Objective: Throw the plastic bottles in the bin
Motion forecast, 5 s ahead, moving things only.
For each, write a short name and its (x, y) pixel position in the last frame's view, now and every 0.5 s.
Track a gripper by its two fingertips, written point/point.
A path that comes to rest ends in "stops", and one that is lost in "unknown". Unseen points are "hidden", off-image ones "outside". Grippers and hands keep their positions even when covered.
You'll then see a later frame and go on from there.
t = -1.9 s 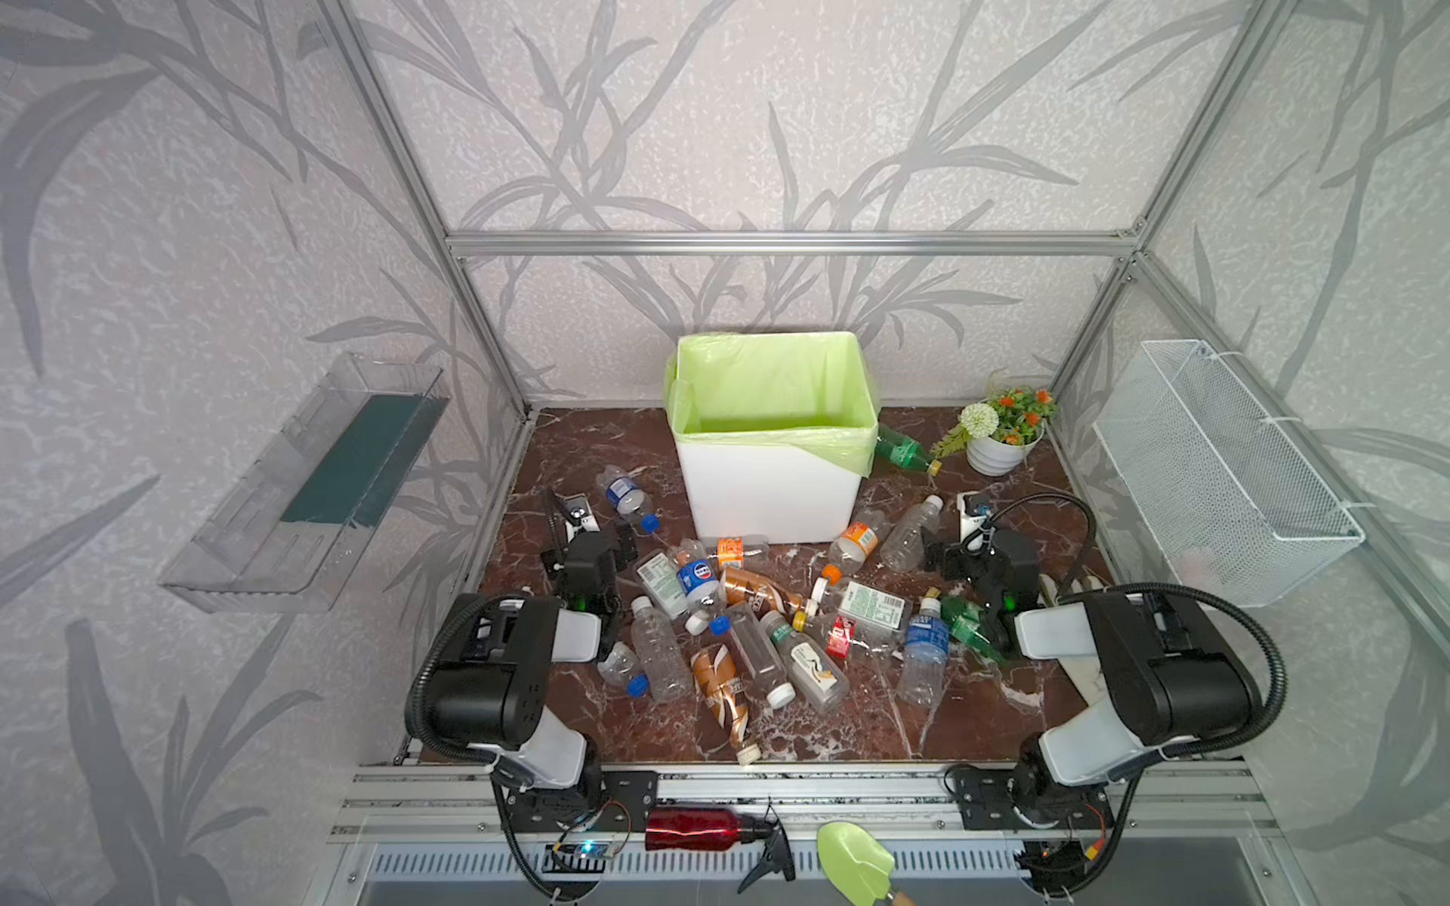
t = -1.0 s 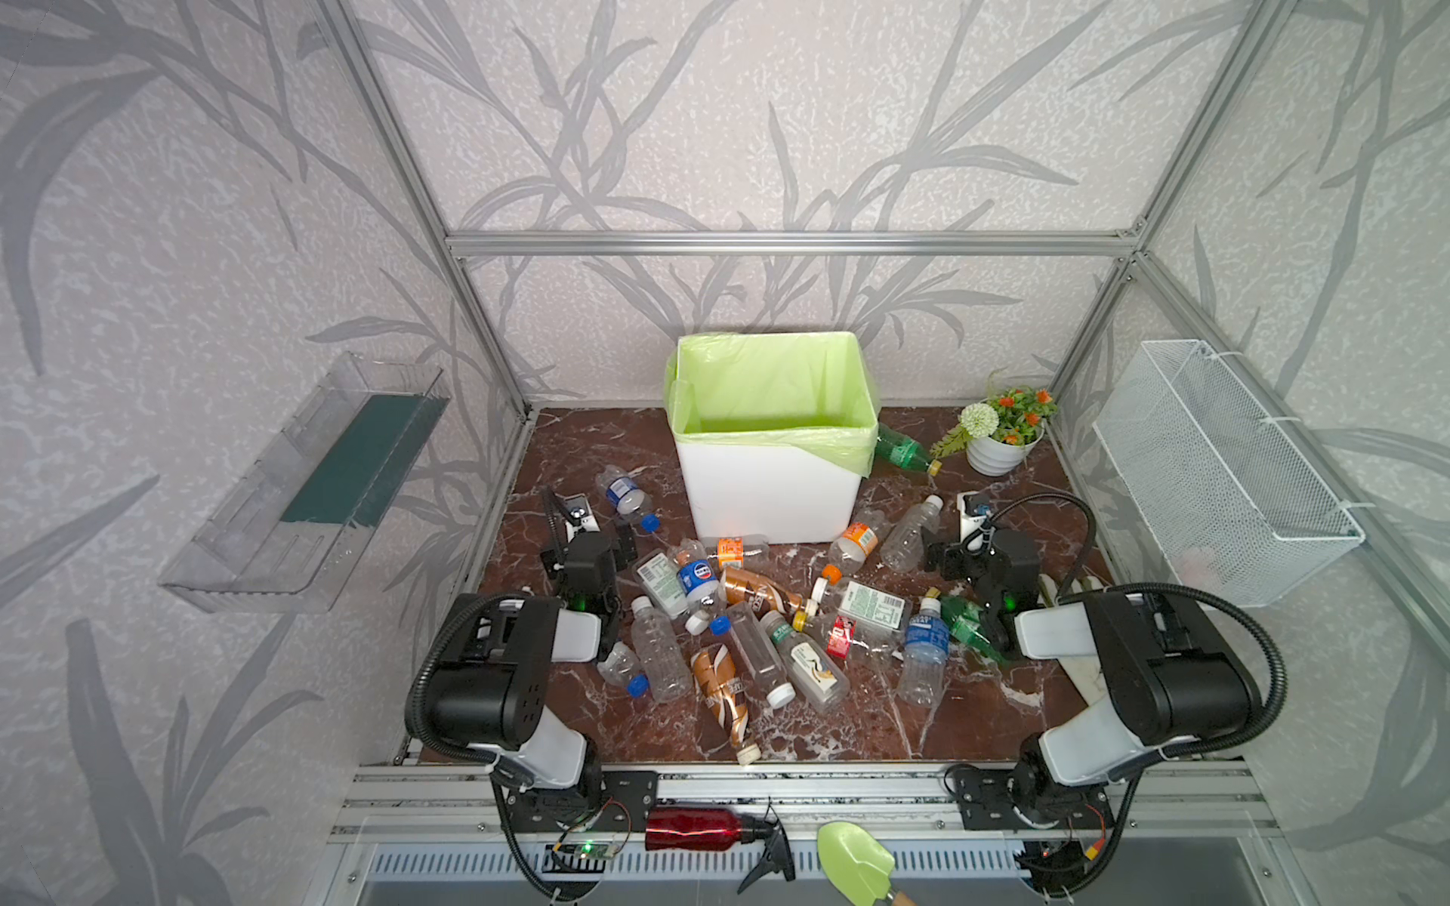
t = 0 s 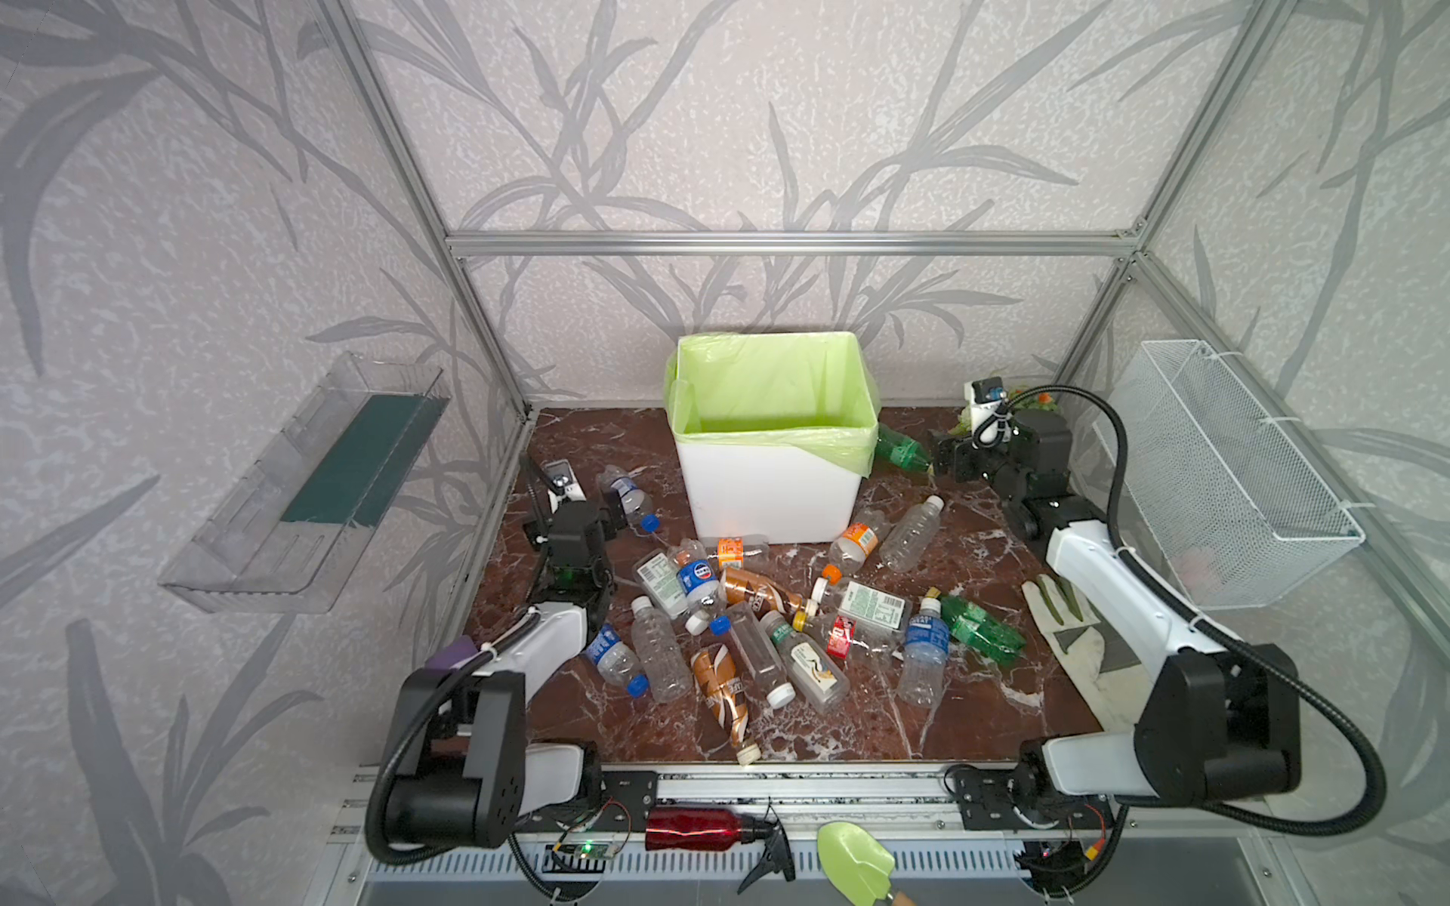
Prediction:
green bottle with yellow cap: (902, 451) (902, 451) (902, 451) (904, 458) (899, 461) (927, 381) (1016, 301) (888, 340) hidden hidden hidden
left gripper: (546, 503)/(614, 494) (562, 473)/(621, 467) (576, 482)/(628, 478) (576, 482)/(628, 478) (576, 482)/(628, 478) (576, 482)/(628, 478) (576, 482)/(628, 479) (574, 478)/(626, 476) (573, 469)/(623, 467) (591, 474)/(632, 468) (605, 482)/(639, 473)
right gripper: (934, 458)/(954, 435) (886, 433)/(906, 414) (879, 440)/(902, 422) (877, 451)/(902, 433) (878, 456)/(903, 440) (909, 384)/(939, 365) (991, 304)/(1038, 291) (866, 348)/(906, 334) (912, 296)/(987, 264) (940, 380)/(991, 351) (954, 464)/(984, 440)

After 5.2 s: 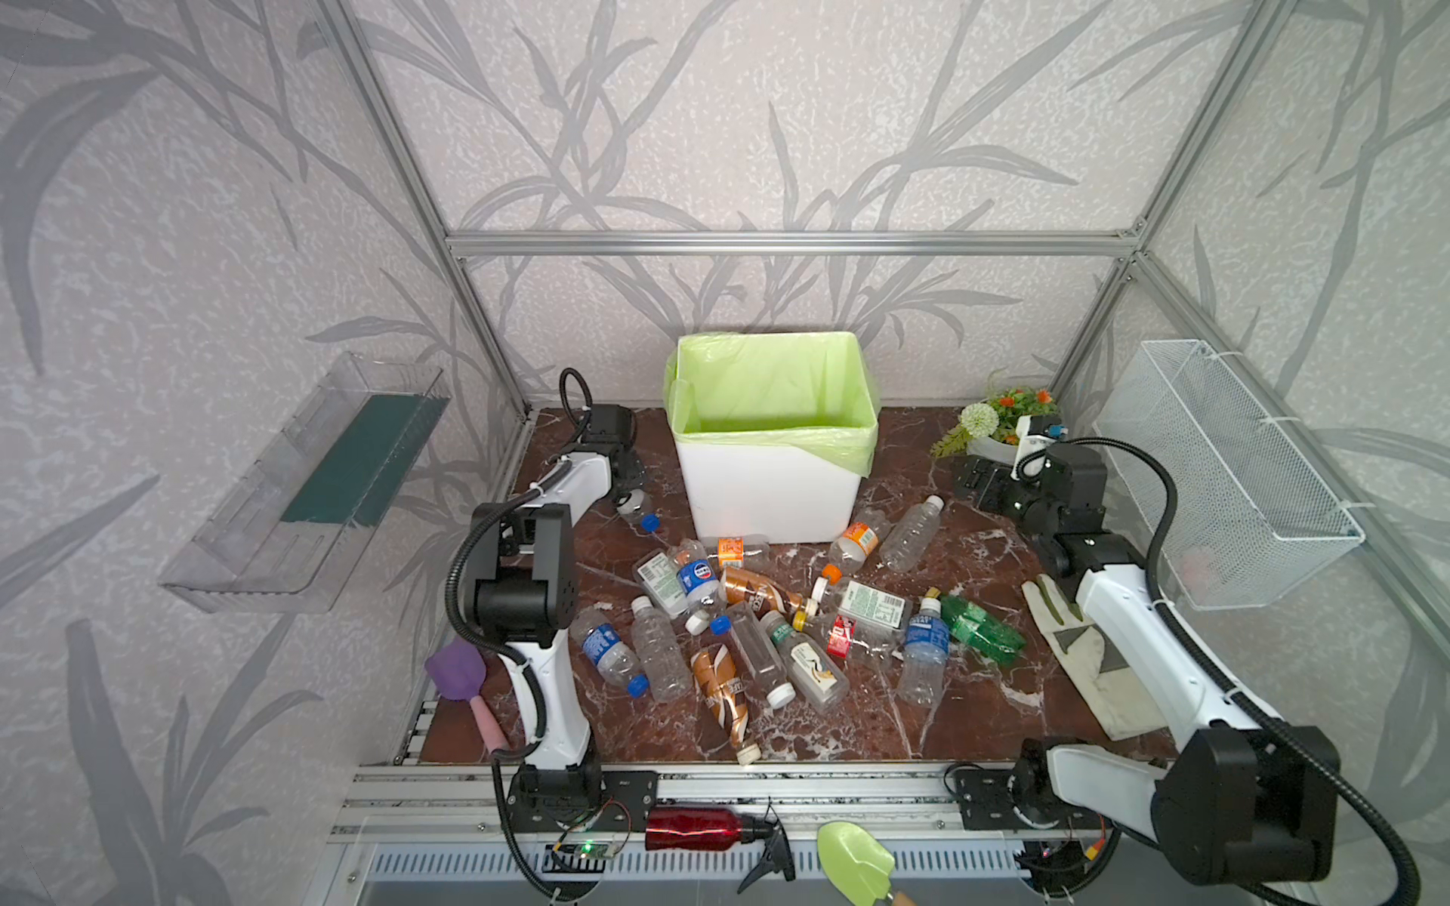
clear bottle with blue cap: (628, 498) (634, 501) (625, 505) (612, 451) (704, 333) hidden hidden hidden hidden hidden hidden
left gripper: (605, 487)/(639, 478) (616, 498)/(650, 485) (609, 505)/(641, 494) (594, 453)/(623, 444) (687, 341)/(727, 332) (694, 314)/(742, 293) (652, 380)/(698, 361) (622, 448)/(665, 439) (629, 454)/(672, 447) stops
right gripper: (956, 478)/(988, 455) (967, 496)/(999, 473) (970, 512)/(1004, 492) (981, 514)/(1013, 494) (996, 516)/(1027, 495) (1003, 518)/(1035, 497) (1002, 536)/(1035, 515) (995, 564)/(1031, 541) (976, 596)/(1008, 571) (964, 611)/(992, 580) (965, 625)/(979, 584)

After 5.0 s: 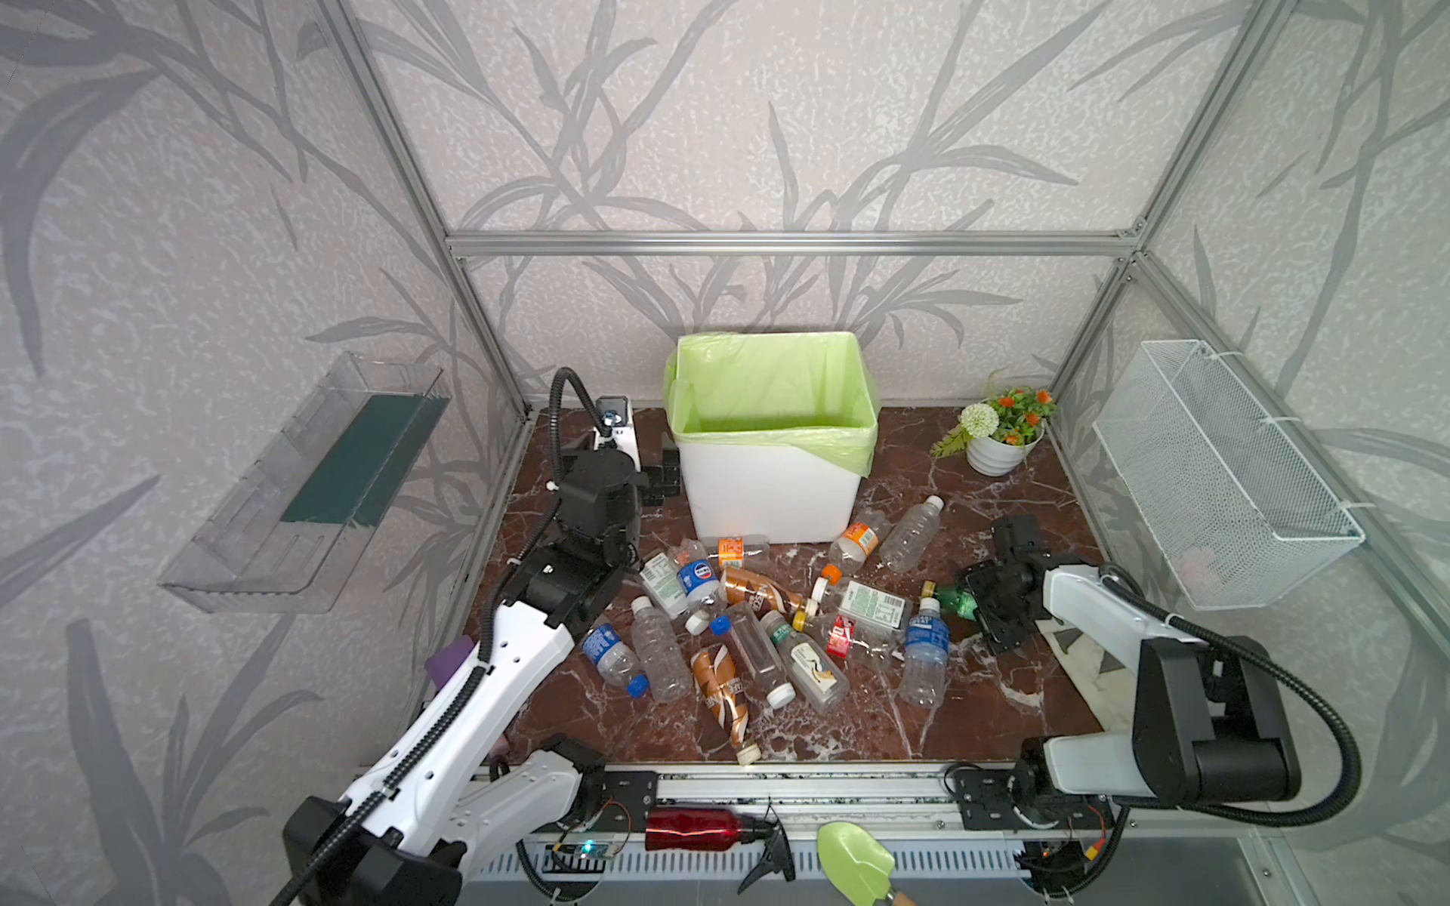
green bottle with yellow cap: (979, 612) (981, 595) (987, 560) (1035, 404) (892, 353) hidden hidden hidden hidden hidden hidden
left gripper: (632, 455)/(675, 448) (632, 455)/(675, 448) (627, 459)/(672, 452) (599, 476)/(647, 469) (583, 489)/(631, 484) (596, 501)/(642, 494) (633, 530)/(677, 519) (673, 567)/(717, 553) (679, 582)/(725, 569) stops
right gripper: (965, 625)/(979, 584) (973, 613)/(975, 573) (984, 579)/(978, 541) (1011, 416)/(1040, 403) (884, 351)/(929, 343) (847, 379)/(902, 361) (962, 421)/(1021, 404) (973, 514)/(1005, 490) stops

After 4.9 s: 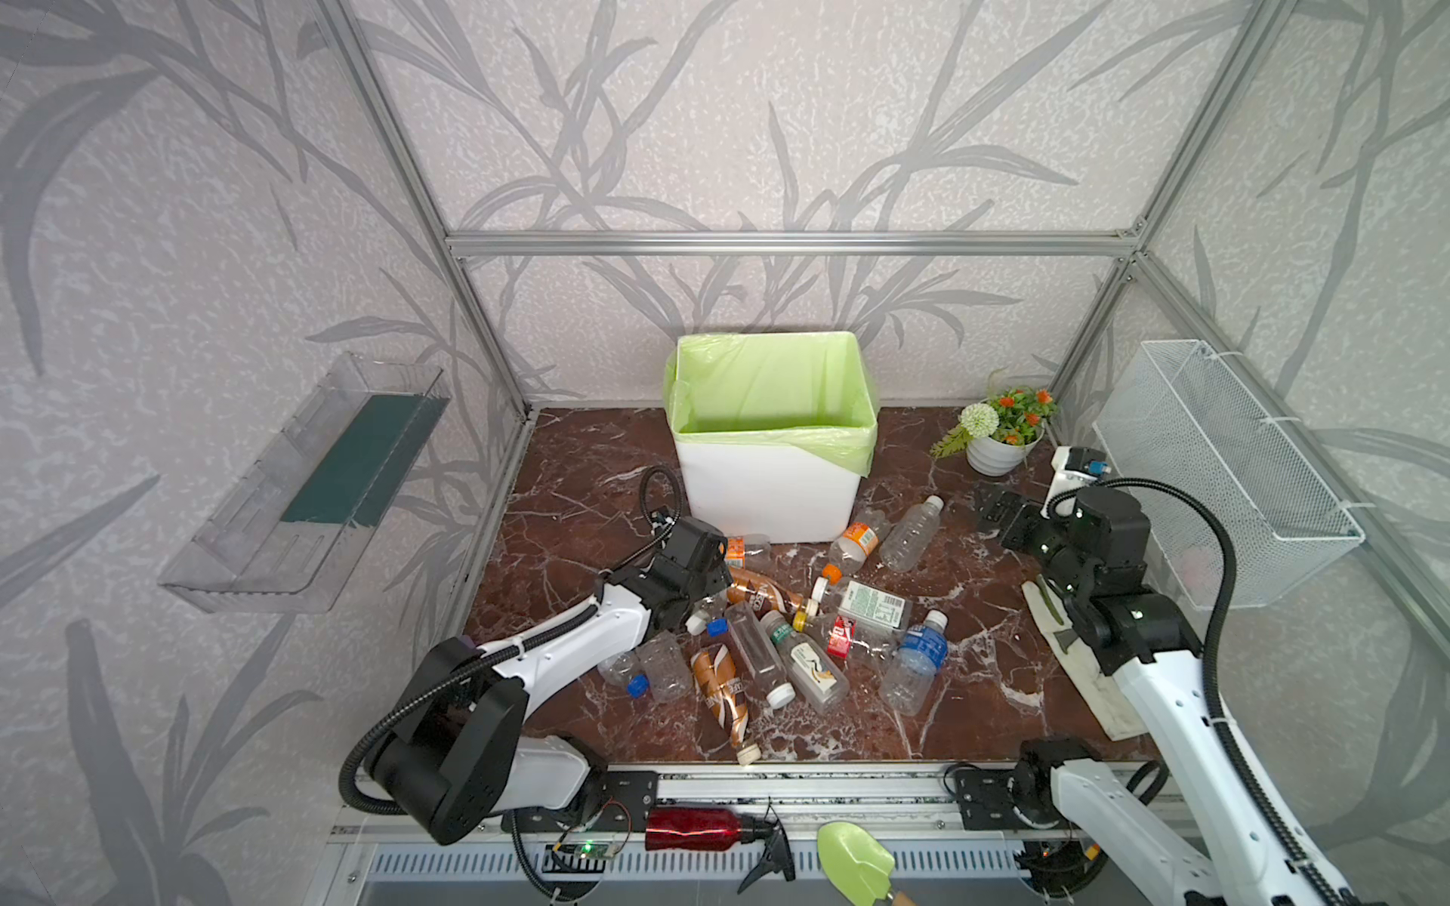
Pepsi bottle with blue cap: (700, 584) (699, 580) (663, 516) (574, 332) hidden hidden hidden hidden hidden hidden hidden
clear bottle with white cap: (911, 535) (911, 535) (911, 535) (911, 535) (911, 535) (911, 535) (911, 535) (911, 535) (923, 535) (1013, 418) (896, 324)
left gripper: (684, 589)/(723, 578) (681, 584)/(720, 573) (644, 522)/(683, 511) (557, 334)/(608, 319) (745, 376)/(791, 367) (660, 383)/(711, 367) (566, 472)/(618, 462) (549, 508)/(597, 496) (548, 508)/(598, 496) (552, 516)/(600, 505) (553, 525)/(600, 516)
right gripper: (976, 516)/(1008, 494) (980, 518)/(1011, 495) (991, 521)/(1022, 498) (1001, 527)/(1033, 505) (1001, 528)/(1033, 505) (993, 532)/(1023, 509) (942, 530)/(969, 508) (911, 524)/(942, 501) (911, 527)/(942, 522) (990, 418)/(1034, 421) (873, 334)/(919, 334)

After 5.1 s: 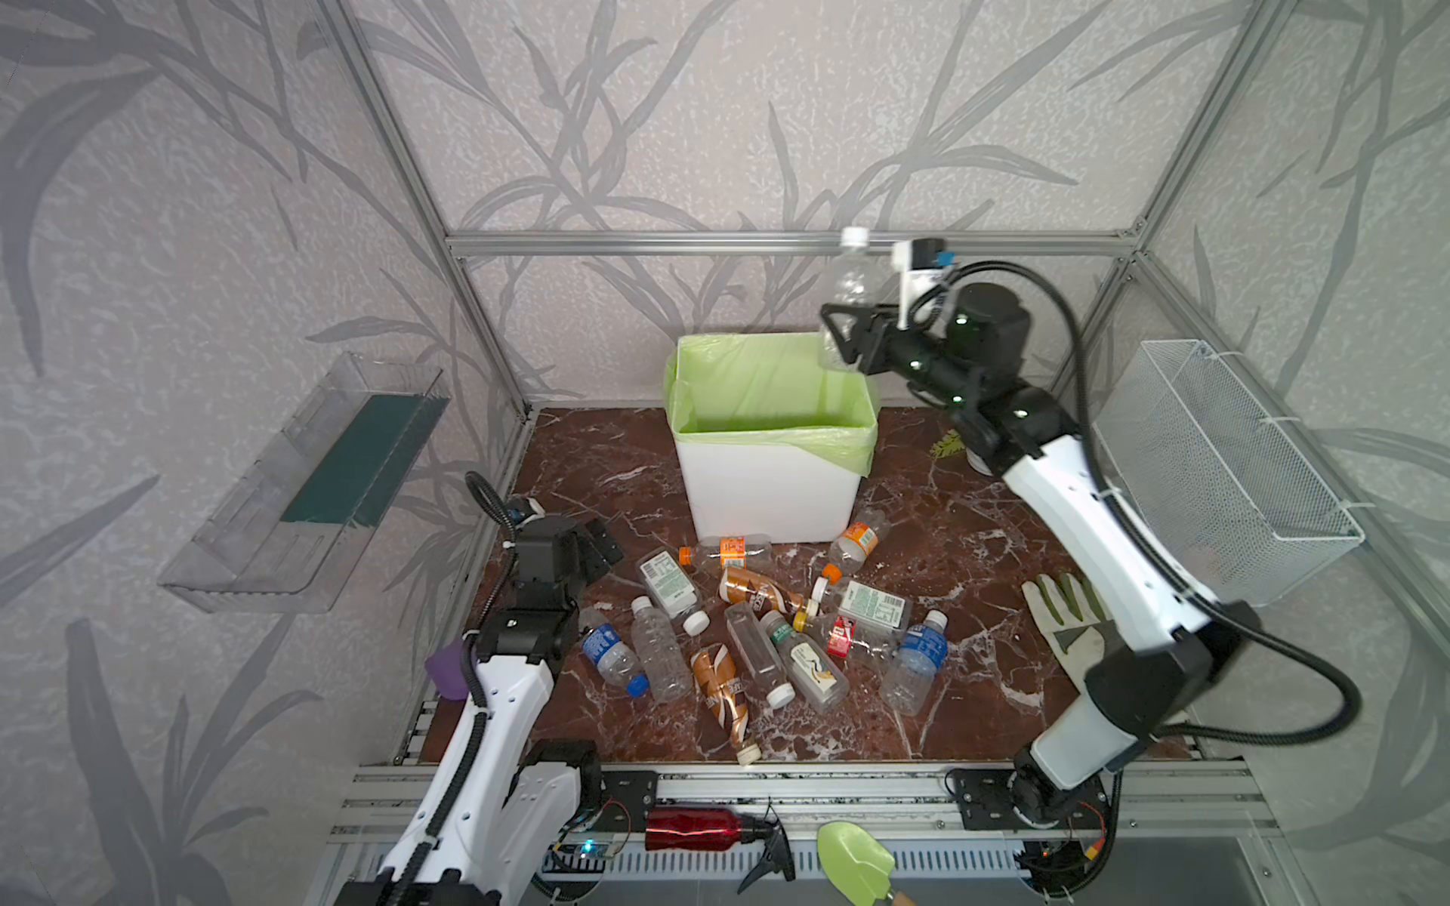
brown coffee bottle: (723, 698) (723, 698) (723, 698) (723, 698) (723, 698) (723, 698) (723, 698) (726, 691) (712, 558) (717, 359) (800, 424)
left gripper: (553, 528)/(600, 519) (539, 535)/(587, 525) (605, 575)/(650, 573) (686, 659)/(721, 627) (727, 702)/(759, 668) (727, 716)/(773, 684) (724, 714)/(772, 687) (717, 698)/(756, 680) (702, 564)/(745, 550) (699, 354)/(740, 345) (753, 339)/(798, 330)
right gripper: (822, 315)/(868, 313) (954, 290)/(1029, 285) (967, 435)/(1013, 437) (983, 460)/(1026, 462) (979, 469)/(1022, 471) (981, 471)/(1024, 471) (981, 471)/(1024, 471) (981, 471)/(1024, 471) (977, 471)/(1021, 469) (992, 463)/(1037, 465) (999, 465)/(1044, 462)

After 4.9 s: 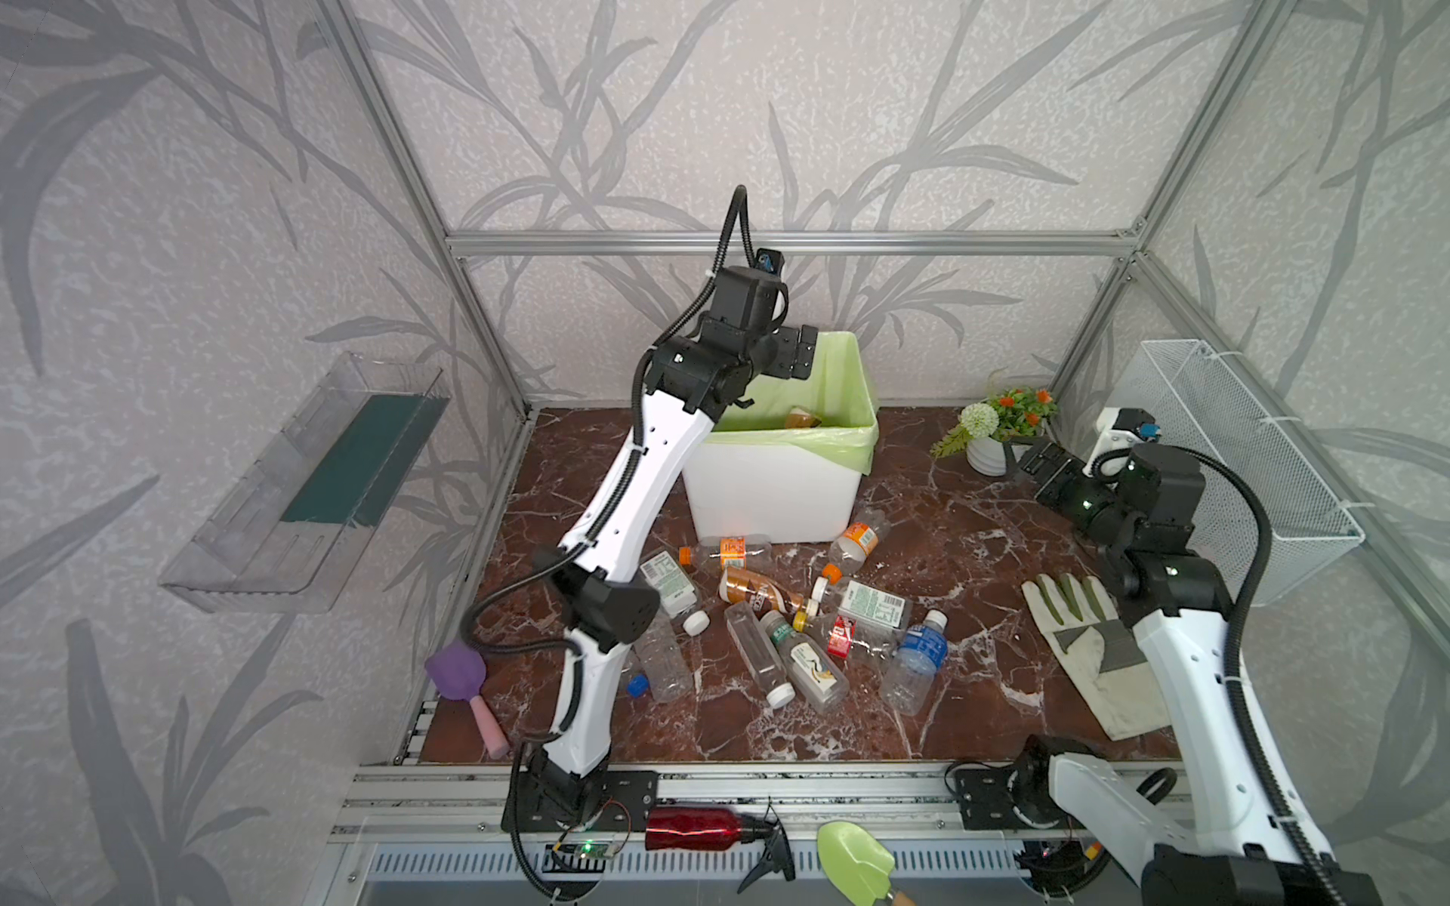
blue-label bottle with white cap: (915, 664) (915, 664) (915, 664) (915, 664) (924, 664) (1049, 510) (963, 304) (764, 410) hidden hidden hidden
left gripper: (773, 335)/(816, 328) (675, 356)/(727, 337) (641, 469)/(686, 462) (641, 475)/(686, 468) (641, 476)/(686, 469) (623, 505)/(668, 498) (600, 544)/(648, 537) (587, 557)/(637, 555) (589, 573)/(639, 573) (581, 608)/(628, 599) (576, 616)/(623, 605)
right gripper: (1006, 446)/(1054, 446) (970, 541)/(1006, 523) (911, 648)/(945, 618) (900, 648)/(939, 643) (909, 648)/(945, 657) (1035, 503)/(1072, 512) (942, 299)/(990, 310) (911, 297)/(963, 299) (981, 383)/(1026, 394) (976, 435)/(1019, 442) (979, 439)/(1022, 446)

